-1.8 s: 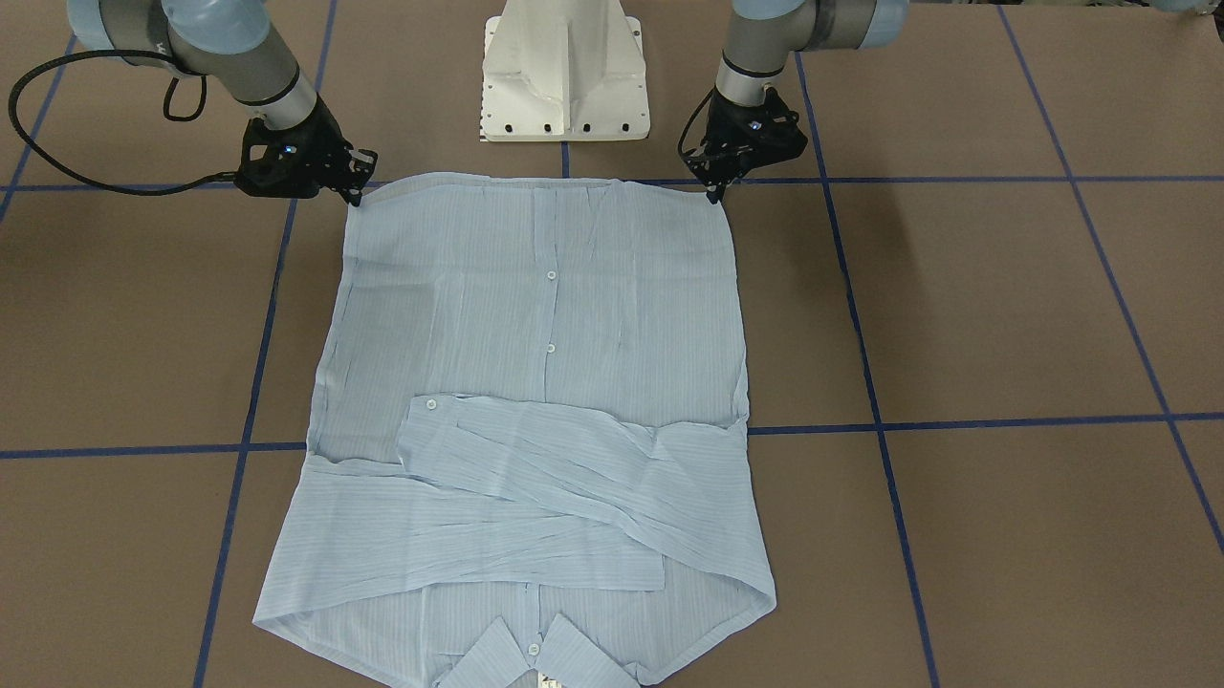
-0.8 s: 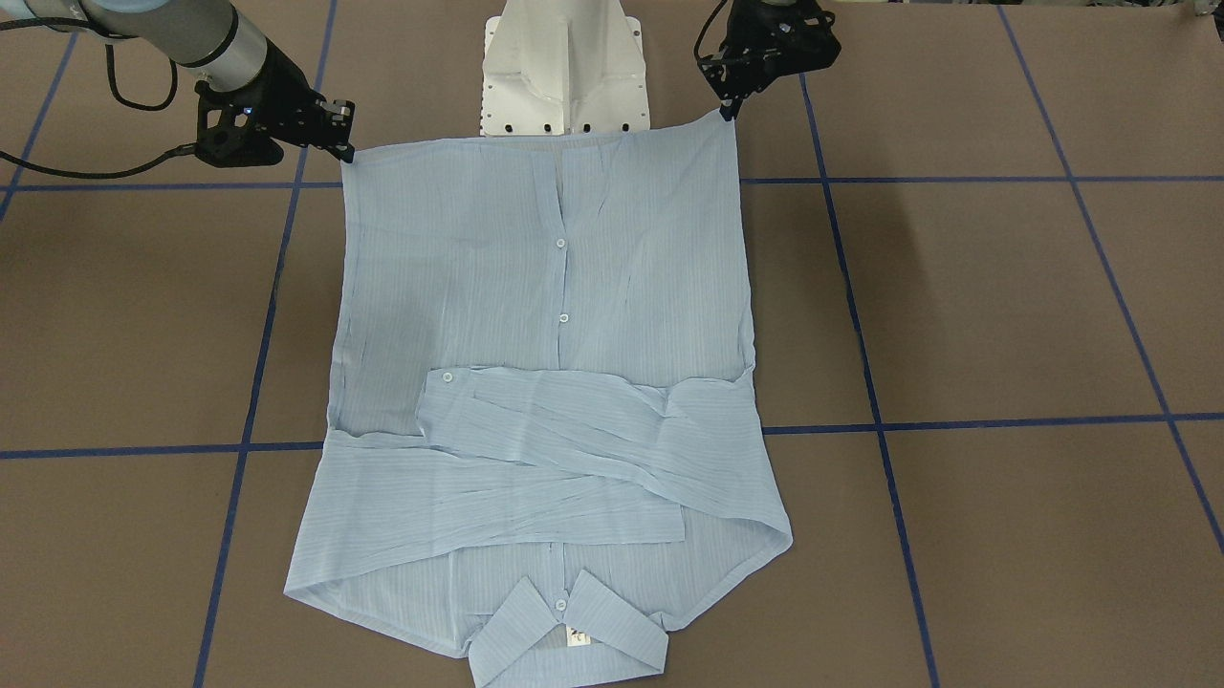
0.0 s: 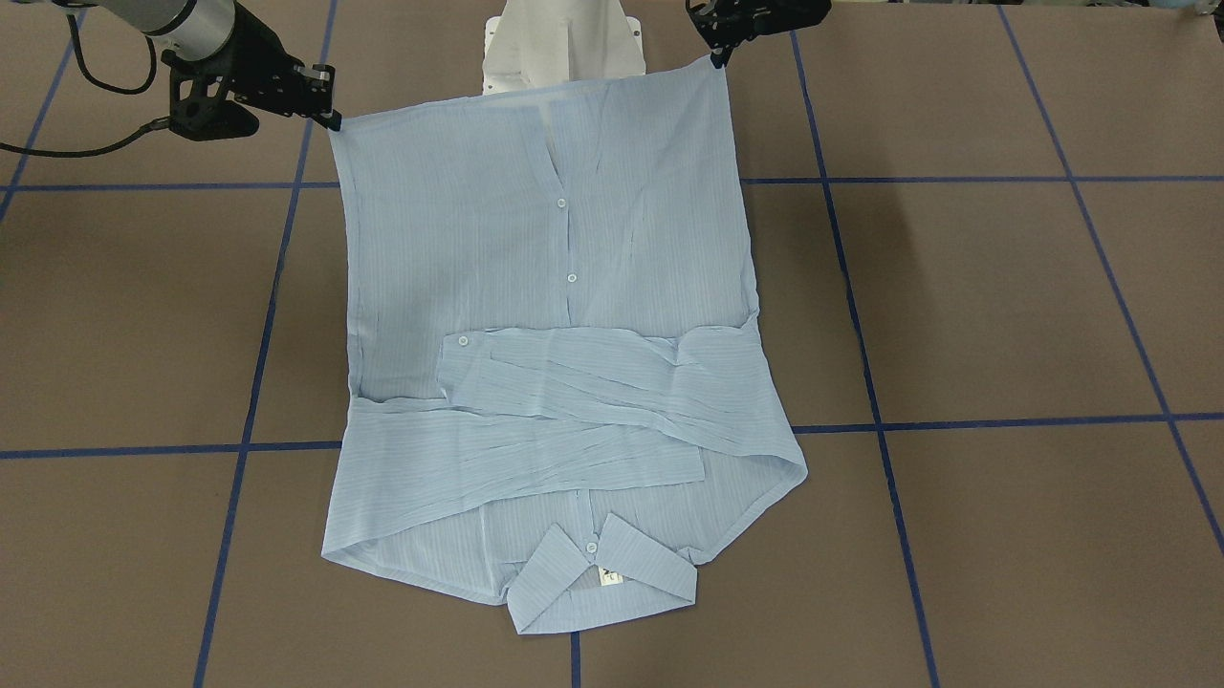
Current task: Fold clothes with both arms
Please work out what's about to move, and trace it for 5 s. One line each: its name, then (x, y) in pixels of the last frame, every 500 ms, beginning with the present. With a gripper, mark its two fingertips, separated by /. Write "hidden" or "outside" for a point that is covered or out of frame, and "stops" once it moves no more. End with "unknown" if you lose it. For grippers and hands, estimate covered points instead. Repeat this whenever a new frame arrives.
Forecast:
light blue shirt: (558, 357) (558, 362) (558, 373) (558, 388) (559, 406) (561, 426) (562, 445) stops
robot's left gripper: (717, 68)/(717, 68) (737, 108)/(736, 108) (756, 142)/(756, 142) (744, 167)/(743, 167) (774, 255)/(774, 255) (788, 332)/(788, 332) (785, 388)/(785, 388) (821, 422)/(821, 423) (815, 429)/(815, 429) (814, 432)/(813, 432) (835, 423)/(794, 437)
robot's right gripper: (338, 125)/(337, 125) (340, 149)/(340, 149) (316, 200)/(316, 200) (305, 227)/(305, 227) (311, 278)/(310, 278) (301, 367)/(300, 367) (313, 419)/(313, 419) (299, 444)/(298, 444) (309, 464)/(309, 464) (316, 473)/(316, 473) (335, 476)/(297, 469)

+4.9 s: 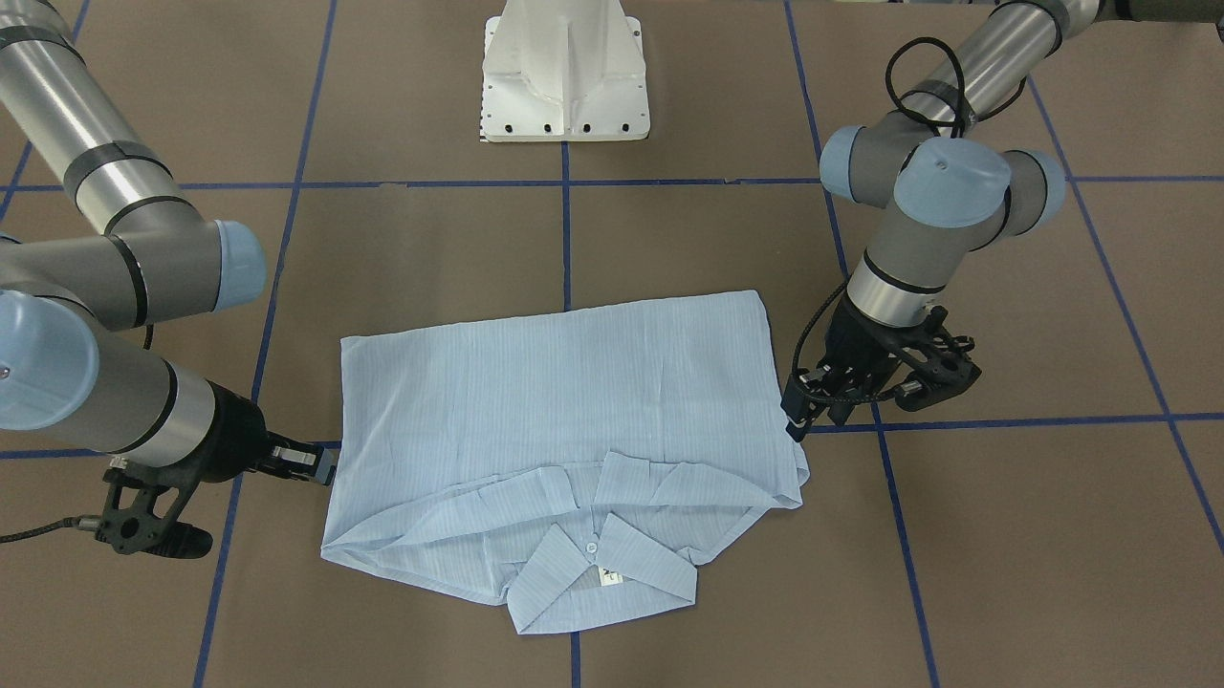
light blue shirt: (562, 451) (562, 451) (562, 451) (562, 451) (562, 451) (558, 447) (523, 409) (488, 371) (444, 280) (433, 249) (432, 245)
robot's left gripper: (830, 425)/(796, 437) (848, 416)/(791, 436) (845, 410)/(789, 430) (844, 407)/(789, 427) (847, 406)/(793, 427) (848, 407)/(793, 428) (848, 407)/(794, 428) (855, 404)/(801, 426) (853, 400)/(801, 423) (848, 397)/(797, 420) (784, 350)/(733, 368)
robot's right gripper: (327, 475)/(306, 471) (352, 458)/(282, 449) (361, 369)/(294, 368) (383, 347)/(321, 349) (375, 346)/(343, 348) (363, 339)/(363, 339) (345, 306)/(345, 306) (310, 202)/(310, 202) (331, 81)/(331, 81) (364, 20)/(346, 28) (428, 47)/(372, 75)

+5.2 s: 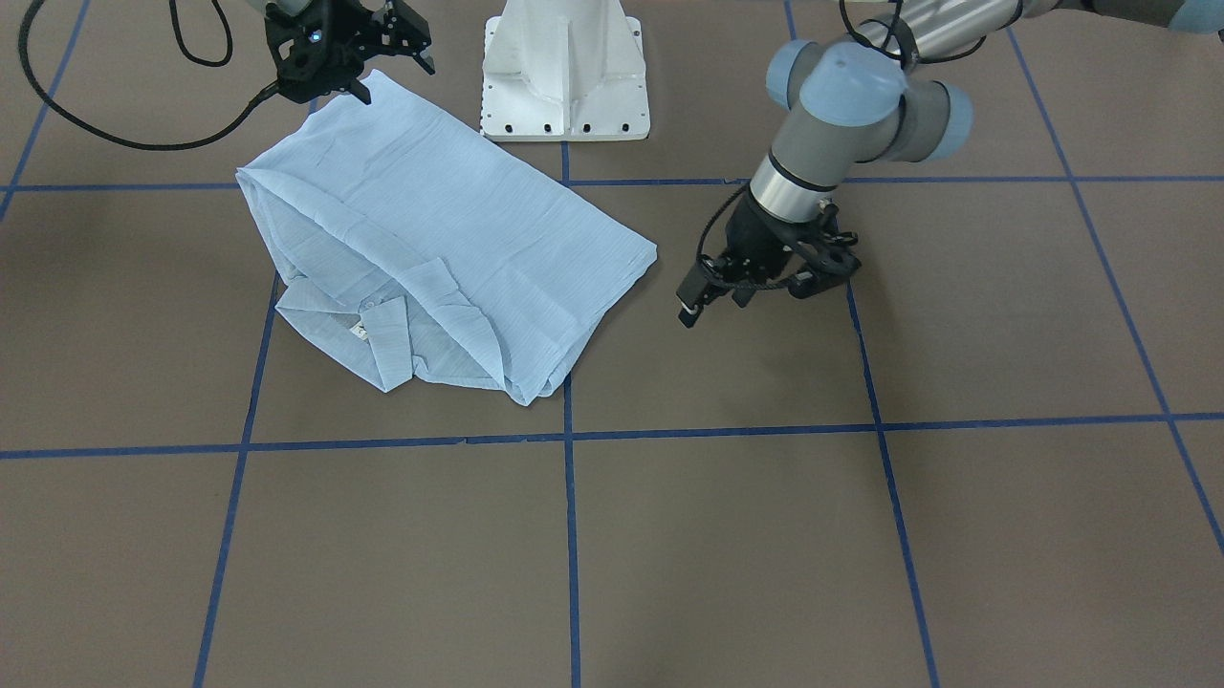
light blue shirt: (432, 245) (432, 245) (432, 245) (432, 245) (432, 245) (459, 276) (488, 309) (516, 343) (540, 381) (554, 410) (562, 423)
robot's left gripper: (739, 310)/(690, 328) (661, 236)/(616, 254) (661, 238)/(620, 257) (653, 244)/(625, 257) (637, 249)/(636, 250) (649, 270)/(649, 271) (674, 358)/(673, 358) (671, 470)/(671, 470) (673, 558)/(673, 558) (685, 582)/(684, 583) (709, 593)/(705, 595)
robot's right gripper: (430, 68)/(372, 97) (412, 117)/(350, 143) (415, 124)/(352, 149) (414, 124)/(352, 149) (414, 124)/(352, 149) (413, 125)/(351, 149) (411, 129)/(348, 153) (402, 139)/(339, 162) (393, 148)/(329, 169) stops

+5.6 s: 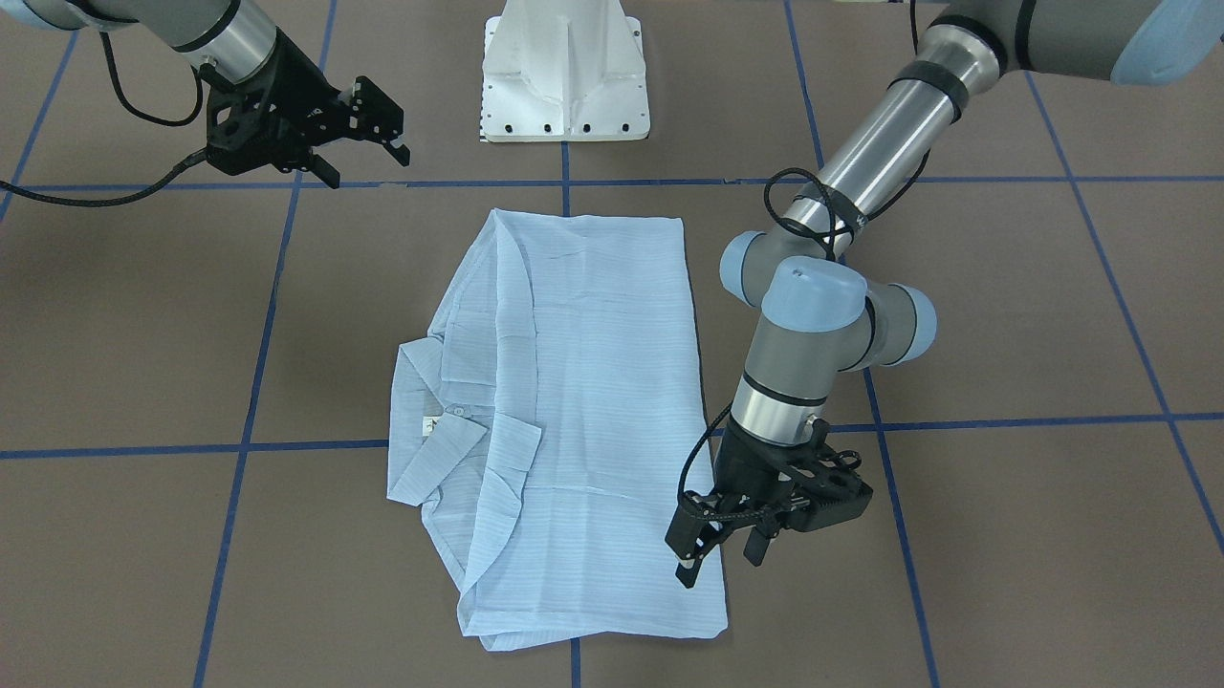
robot's left gripper: (750, 552)/(688, 570) (798, 418)/(737, 432) (810, 343)/(750, 352) (808, 341)/(748, 351) (802, 342)/(742, 352) (794, 341)/(734, 350) (787, 338)/(727, 347) (785, 338)/(725, 346) (768, 320)/(709, 327) (681, 252)/(628, 261) (666, 234)/(617, 245)
robot's right gripper: (414, 165)/(349, 187) (484, 202)/(417, 220) (529, 242)/(466, 258) (547, 259)/(488, 274) (534, 266)/(475, 280) (505, 276)/(445, 290) (451, 280)/(386, 294) (426, 295)/(356, 309) (451, 292)/(380, 310) (458, 255)/(385, 272) (465, 243)/(391, 260)

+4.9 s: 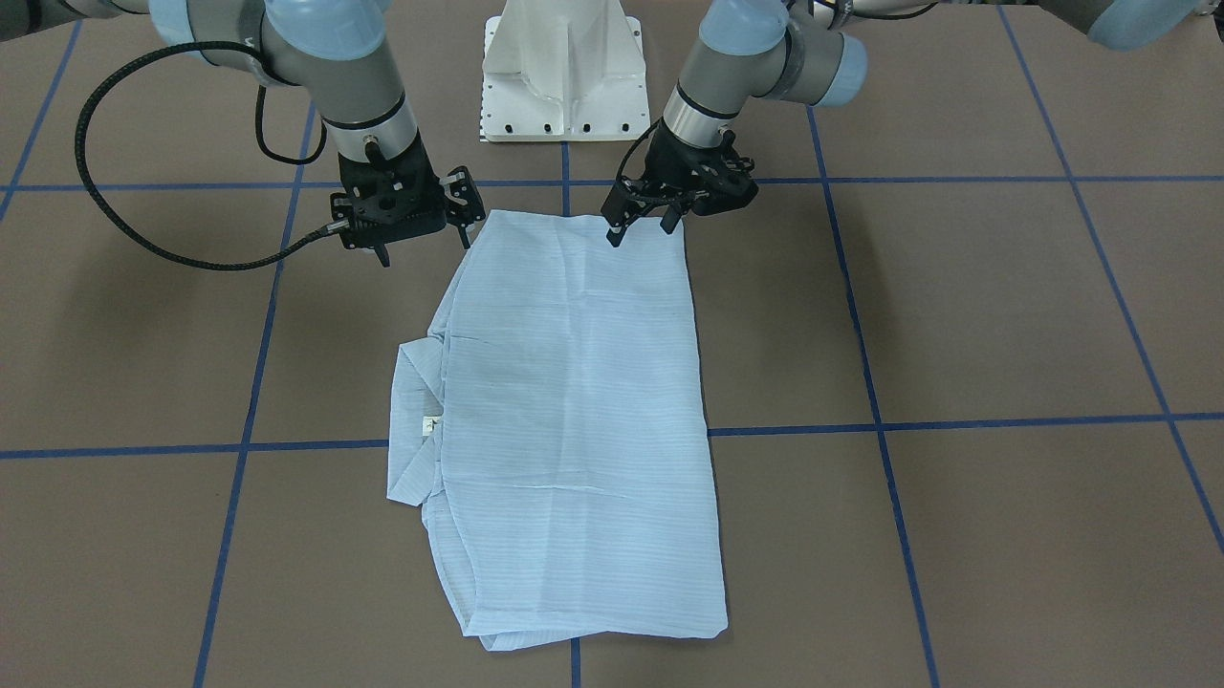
robot's left gripper: (662, 234)/(613, 245) (681, 237)/(632, 250) (686, 237)/(638, 251) (689, 236)/(641, 251) (684, 231)/(640, 244) (686, 229)/(643, 243) (683, 229)/(643, 242) (679, 230)/(643, 241) (674, 232)/(646, 241) (687, 232)/(654, 244) (688, 231)/(655, 243)

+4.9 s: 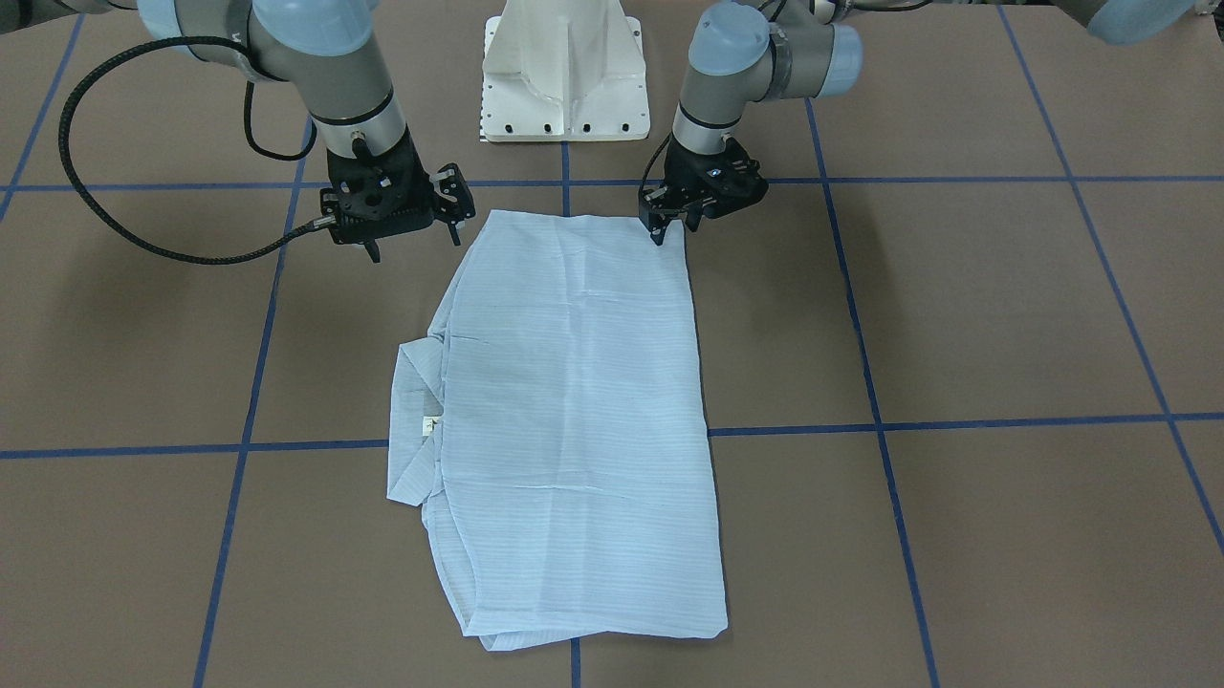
robot's left gripper: (688, 231)/(656, 243) (683, 232)/(655, 243) (673, 236)/(661, 240) (665, 236)/(665, 236) (683, 232)/(658, 242) (696, 223)/(649, 241) (695, 226)/(650, 243) (685, 233)/(658, 243) (677, 234)/(656, 241) (671, 236)/(661, 240) (660, 234)/(659, 234)

